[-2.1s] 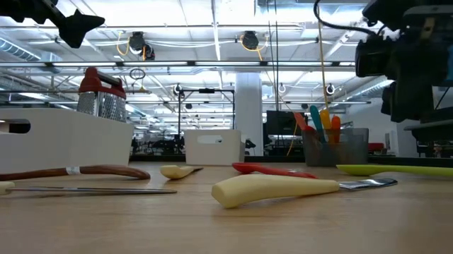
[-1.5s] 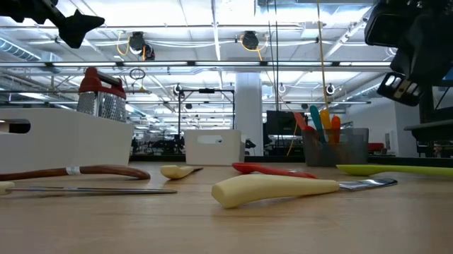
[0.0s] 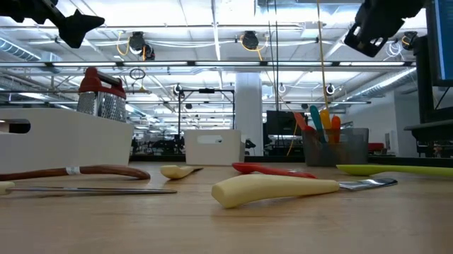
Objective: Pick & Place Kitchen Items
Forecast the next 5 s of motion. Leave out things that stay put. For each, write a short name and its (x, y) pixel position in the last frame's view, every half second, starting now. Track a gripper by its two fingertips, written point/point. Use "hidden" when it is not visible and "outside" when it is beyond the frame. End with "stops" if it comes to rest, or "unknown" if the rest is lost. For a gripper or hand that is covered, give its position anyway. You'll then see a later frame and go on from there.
robot's right gripper: (362, 52)/(362, 52) (427, 114)/(427, 114) (428, 115)/(428, 115) (426, 112)/(419, 117) outside/(450, 139) (447, 139)/(446, 144) (448, 139)/(448, 143) outside/(451, 147) outside outside outside

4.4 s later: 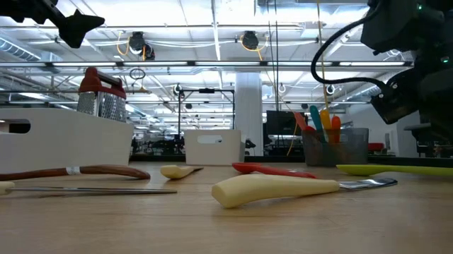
green silicone spoon: (402, 171) (403, 168) (403, 167) (392, 150) (367, 147) (373, 171) (377, 176) stops
robot's left gripper: (105, 21)/outside (105, 21)/outside (105, 21)/outside (106, 18)/outside (108, 1)/outside stops
robot's right gripper: outside outside outside (442, 168)/(444, 171) (395, 131)/(395, 132) (353, 97)/(353, 97) (348, 84)/(350, 97) (405, 88)/(411, 117) (363, 94)/(372, 120) (395, 109)/(401, 128) (413, 133)/(417, 143)

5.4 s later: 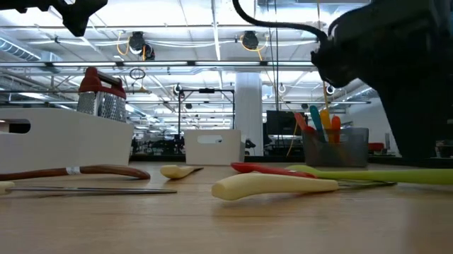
green silicone spoon: (377, 176) (376, 175) (376, 175) (375, 175) (375, 175) (375, 175) (376, 175) (353, 143) (313, 90) (274, 37) hidden
cream-handled butter knife: (300, 186) (301, 185) (302, 185) (302, 185) (303, 185) (304, 185) (307, 184) stops
robot's left gripper: (108, 1)/outside (108, 1)/outside (108, 1)/outside (108, 1)/outside (108, 1)/outside (108, 1)/outside (108, 1)/outside (108, 1)/outside (108, 1)/outside outside outside
robot's right gripper: (412, 176)/(425, 178) (417, 189)/(431, 187) (426, 216)/(440, 214) (425, 219)/(436, 217) (418, 218)/(429, 216) (419, 218)/(428, 216) (422, 217)/(428, 216) (419, 200)/(425, 200) (387, 140)/(394, 144) (284, 48)/(290, 57) outside/(227, 5)

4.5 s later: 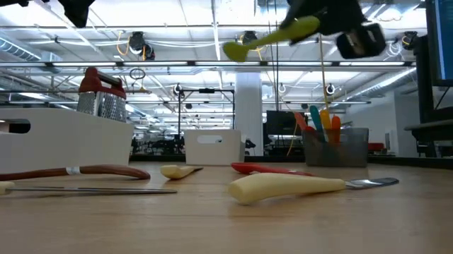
robot's left gripper: outside outside outside (183, 5)/outside outside outside outside outside outside outside outside
robot's right gripper: (284, 48)/(290, 57) outside/(227, 5) outside outside outside outside outside outside outside outside outside

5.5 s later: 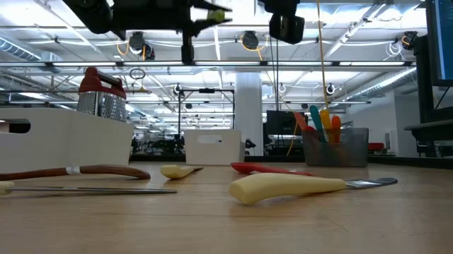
green silicone spoon: (216, 14) (209, 34) (200, 44) (207, 74) (214, 103) (213, 115) (212, 116) (211, 120) (211, 125) (214, 127) (221, 135)
robot's left gripper: (232, 13)/(232, 10) (220, 42)/(222, 39) (209, 55)/(211, 53) (220, 86)/(222, 84) (219, 114)/(221, 112) (213, 126)/(216, 124) (213, 125)/(216, 123) (211, 125)/(214, 124) (209, 133)/(211, 132) (214, 134)/(219, 131) (217, 133)/(222, 129)
robot's right gripper: outside/(238, 6) outside outside outside outside stops

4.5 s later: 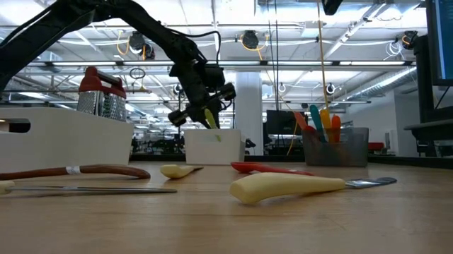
green silicone spoon: (214, 127) (221, 135) stops
robot's left gripper: (214, 134)/(219, 131) (217, 133)/(222, 129) (217, 133)/(222, 130) (223, 129)/(228, 125) (222, 81)/(227, 77) (216, 24)/(220, 18) outside outside outside outside outside
robot's right gripper: outside outside outside outside outside outside outside outside (206, 32)/(213, 48) (238, 121)/(252, 133) (247, 131)/(263, 141)

